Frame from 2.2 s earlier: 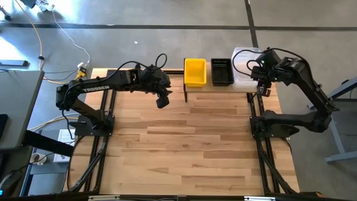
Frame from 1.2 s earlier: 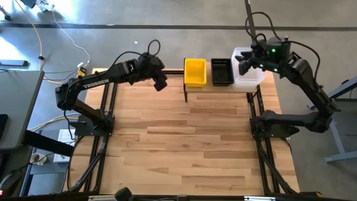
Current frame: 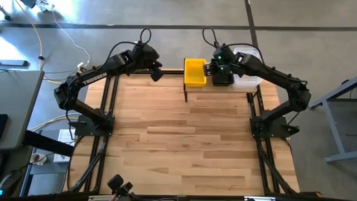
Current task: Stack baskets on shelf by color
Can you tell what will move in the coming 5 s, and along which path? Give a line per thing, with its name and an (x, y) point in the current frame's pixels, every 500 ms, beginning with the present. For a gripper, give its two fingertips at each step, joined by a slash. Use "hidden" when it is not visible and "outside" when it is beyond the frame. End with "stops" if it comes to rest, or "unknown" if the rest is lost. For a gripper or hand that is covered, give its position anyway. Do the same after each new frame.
robot's left gripper: (156, 60)/(159, 63) (156, 60)/(159, 63) (156, 60)/(159, 63) (156, 60)/(159, 63) (156, 60)/(159, 63) (156, 60)/(159, 63) (156, 60)/(159, 63) (156, 60)/(159, 63) (156, 60)/(159, 63) (156, 60)/(159, 63) (161, 68)/(164, 71)
robot's right gripper: (209, 69)/(214, 68) (209, 71)/(214, 70) (207, 71)/(211, 70) (205, 73)/(210, 72) (206, 72)/(211, 71) (206, 71)/(211, 70) (200, 61)/(205, 60) (194, 72)/(199, 71) (199, 73)/(204, 72) (199, 72)/(204, 71) (205, 66)/(210, 64)

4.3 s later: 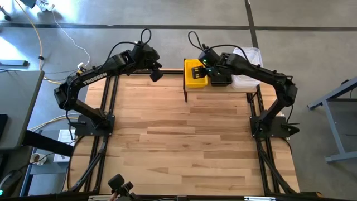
robot's left gripper: (156, 60)/(159, 63) (159, 62)/(161, 66) (166, 74)/(168, 78) (156, 93)/(157, 97) (146, 109)/(146, 113) (146, 117)/(145, 121) stops
robot's right gripper: (199, 72)/(204, 71) (202, 69)/(207, 68) (208, 67)/(212, 63) (207, 79)/(210, 74) (203, 86)/(205, 81) (218, 80)/(219, 75) (235, 86)/(237, 80) (228, 102)/(229, 97) (223, 111)/(224, 107) (224, 116)/(224, 111) (224, 118)/(224, 113)

